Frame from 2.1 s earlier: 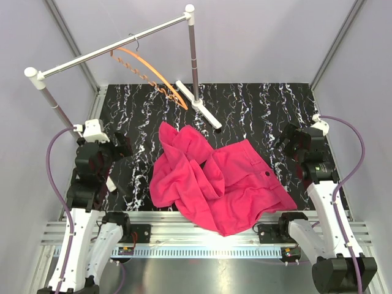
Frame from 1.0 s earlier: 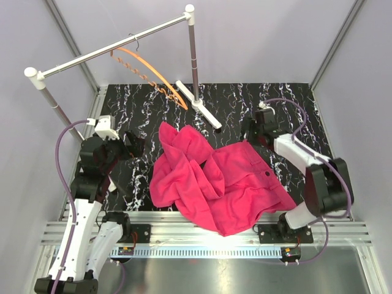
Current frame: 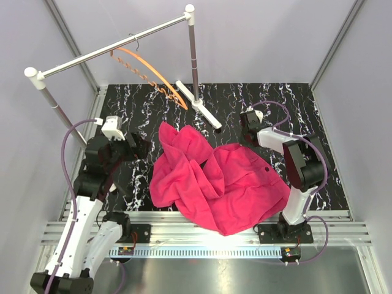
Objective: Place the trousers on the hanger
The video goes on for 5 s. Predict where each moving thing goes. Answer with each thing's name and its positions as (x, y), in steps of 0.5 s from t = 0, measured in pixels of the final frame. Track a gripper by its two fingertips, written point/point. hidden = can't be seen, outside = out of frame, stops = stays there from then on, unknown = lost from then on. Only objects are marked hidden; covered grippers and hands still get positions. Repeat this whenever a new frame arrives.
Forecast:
pink trousers: (216, 181) (217, 180) (219, 181) (219, 181) (223, 178) (232, 172) (236, 171) (236, 171) stops
robot's left gripper: (130, 143)/(150, 142) (153, 152)/(172, 151) (167, 144)/(185, 142) (167, 154)/(181, 152) (159, 148)/(159, 148) (139, 163)/(139, 163) (123, 165)/(142, 155) (163, 126)/(185, 126) (178, 128)/(197, 131) (172, 136)/(191, 135) (174, 140)/(174, 140)
robot's right gripper: (245, 144)/(245, 144) (254, 138)/(254, 138) (261, 144)/(261, 144) (262, 143)/(262, 143) (268, 141)/(268, 141) (302, 128)/(302, 128) (311, 137)/(311, 137) (309, 139)/(309, 139) (305, 139)/(305, 139) stops

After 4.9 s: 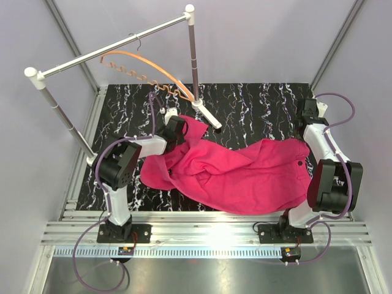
pink trousers: (235, 171) (225, 171) (227, 171) (235, 171) (243, 167) (245, 165) (245, 165) (245, 165) (245, 165) (242, 165) (239, 171)
orange hanger: (147, 73) (154, 75) (145, 81) (146, 71) (153, 69) (156, 70) (152, 76) (154, 80) (152, 79) (155, 76) (157, 73)
robot's left gripper: (178, 138)/(178, 138) (146, 134)/(146, 134) (123, 144)/(123, 144) (147, 146)/(148, 145) (158, 125)/(177, 123) (146, 136)/(166, 131) (149, 134)/(166, 128) (154, 129)/(167, 123) (162, 128)/(162, 128) (143, 137)/(143, 137) (118, 161)/(119, 161)
robot's right gripper: (303, 139)/(303, 139) (309, 140)/(309, 140) (327, 133)/(327, 133) (328, 128)/(328, 128) (327, 120)/(327, 120) (328, 124)/(328, 124) (326, 125)/(326, 125) stops

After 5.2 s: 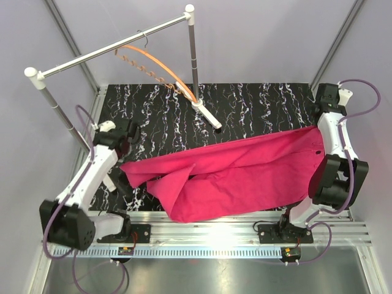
pink trousers: (239, 175) (236, 172) (236, 171) (236, 170) (236, 170) (236, 170) (236, 170) (235, 169) (234, 166) (234, 164) (234, 163)
orange hanger: (157, 72) (154, 69) (153, 68) (154, 69) (156, 71) (156, 73) (156, 75) (154, 76) (151, 76) stops
robot's left gripper: (119, 163)/(119, 163) (133, 149)/(136, 149) (120, 147)/(140, 138) (137, 156)/(156, 149) (176, 151)/(197, 150) (185, 160)/(206, 162) (186, 164)/(186, 164) (158, 157)/(158, 157) (139, 162)/(139, 162) (130, 164)/(130, 164) (128, 161)/(128, 161)
robot's right gripper: (325, 128)/(325, 128) (321, 129)/(321, 129) (325, 127)/(325, 127) (329, 114)/(348, 127) (301, 133)/(320, 144) (268, 143)/(281, 147) (256, 136)/(265, 138) (249, 143)/(249, 143) (244, 129)/(244, 129) (250, 119)/(250, 119) (279, 116)/(291, 122)

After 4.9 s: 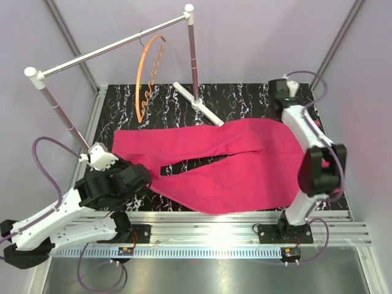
pink trousers: (234, 164) (236, 159) (234, 157) (230, 156) (225, 148) (221, 148) (221, 149) (221, 149) (217, 147) (213, 153) (217, 148)
orange hanger: (148, 77) (150, 76) (150, 77) (153, 76) (155, 76) (156, 76) (157, 74) (157, 73) stops
robot's left gripper: (129, 162)/(129, 162) (122, 143)/(122, 143) (113, 149)/(113, 149) (111, 157)/(111, 157) (109, 155)/(109, 155) (115, 157)/(115, 157) (116, 155)/(116, 155) (116, 154)/(116, 154) (111, 160)/(111, 160) (107, 159)/(107, 159) (114, 141)/(114, 141)
robot's right gripper: (271, 116)/(278, 119) (282, 154)/(299, 165) (279, 162)/(296, 176) (271, 165)/(286, 176) (264, 149)/(280, 158) (272, 147)/(289, 159) (272, 168)/(288, 181) (277, 171)/(277, 172) (297, 162)/(297, 162) (306, 165)/(306, 165) (295, 134)/(295, 134)

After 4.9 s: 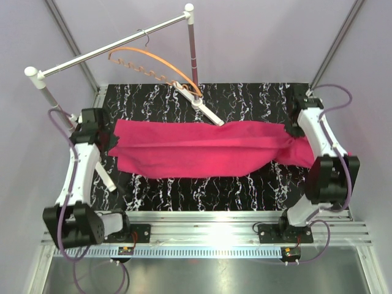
pink trousers: (217, 148) (215, 144) (214, 140) (213, 139) (213, 139) (213, 139) (213, 139) (212, 140) stops
robot's left gripper: (113, 144)/(113, 144) (118, 126)/(118, 126) (120, 119)/(121, 118) (102, 124)/(120, 117) (113, 142)/(127, 138) (119, 145)/(128, 143) (122, 145)/(123, 144) (121, 143)/(121, 143) (106, 134)/(106, 134) (100, 141)/(115, 133) (102, 138)/(117, 129)
robot's right gripper: (297, 138)/(297, 138) (283, 131)/(283, 131) (284, 122)/(286, 122) (288, 124)/(307, 129) (289, 126)/(309, 134) (291, 122)/(312, 131) (291, 123)/(312, 131) (292, 124)/(312, 132) (292, 123)/(312, 131) (288, 124)/(308, 132) (271, 134)/(278, 136)

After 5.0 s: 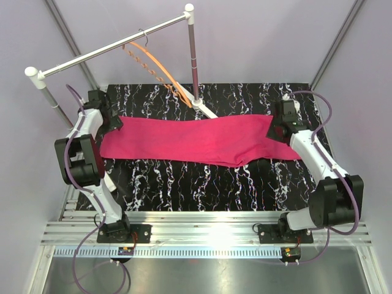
pink trousers: (209, 140) (209, 140) (209, 140) (210, 140) (211, 140) (212, 140) (221, 142) (233, 146) (232, 146) (227, 146) (219, 148)
robot's left gripper: (103, 139)/(118, 130) (109, 140)/(125, 130) (123, 134)/(141, 126) (126, 122)/(145, 115) (128, 122)/(147, 115) (129, 121)/(149, 114) (132, 133)/(151, 125) (166, 151)/(185, 147) (198, 146)/(218, 144) (212, 153)/(230, 151) (210, 132)/(227, 122)
robot's right gripper: (270, 135)/(273, 136) (225, 140)/(225, 140) (227, 137)/(227, 137) (278, 134)/(293, 145) (297, 147)/(311, 160) (299, 145)/(307, 153) (309, 152)/(309, 152) (344, 130)/(344, 130) (324, 114)/(324, 114) (276, 99)/(276, 99) (246, 119)/(246, 119)

